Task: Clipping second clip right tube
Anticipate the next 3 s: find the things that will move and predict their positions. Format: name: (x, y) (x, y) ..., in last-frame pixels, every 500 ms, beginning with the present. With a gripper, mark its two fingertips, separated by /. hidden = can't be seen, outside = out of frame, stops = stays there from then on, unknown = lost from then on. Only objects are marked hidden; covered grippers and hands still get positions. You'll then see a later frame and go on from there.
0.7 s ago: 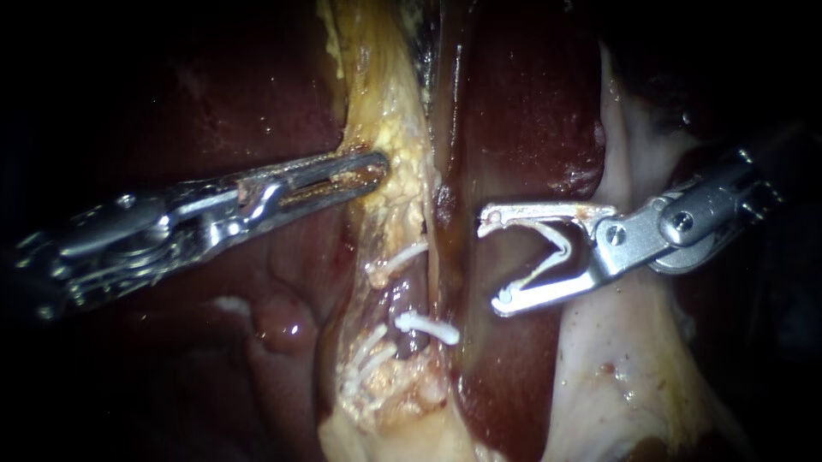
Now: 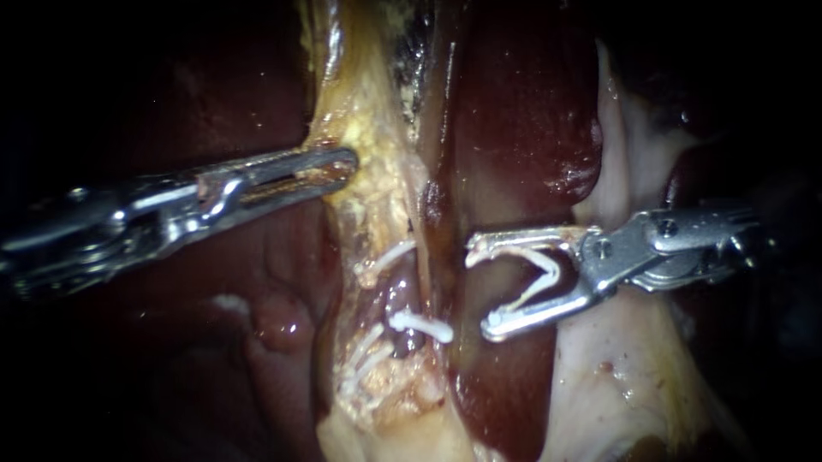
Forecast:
white surgical clip: (519, 280) (483, 295) (460, 296) (437, 299) (405, 312) (393, 323) (396, 312)
yellowish gallbladder tissue: (375, 148) (356, 146) (345, 143) (335, 141) stops
left gripper: (356, 157)/(349, 178) (311, 161)/(305, 183) (280, 160)/(275, 182) (269, 165)/(263, 186) (263, 160)/(258, 182) stops
right gripper: (467, 244)/(485, 332) (438, 266)/(450, 342) (418, 270)/(429, 339) (399, 274)/(405, 339) (368, 291)/(375, 351) (353, 310)/(362, 355) (358, 312)/(361, 325)

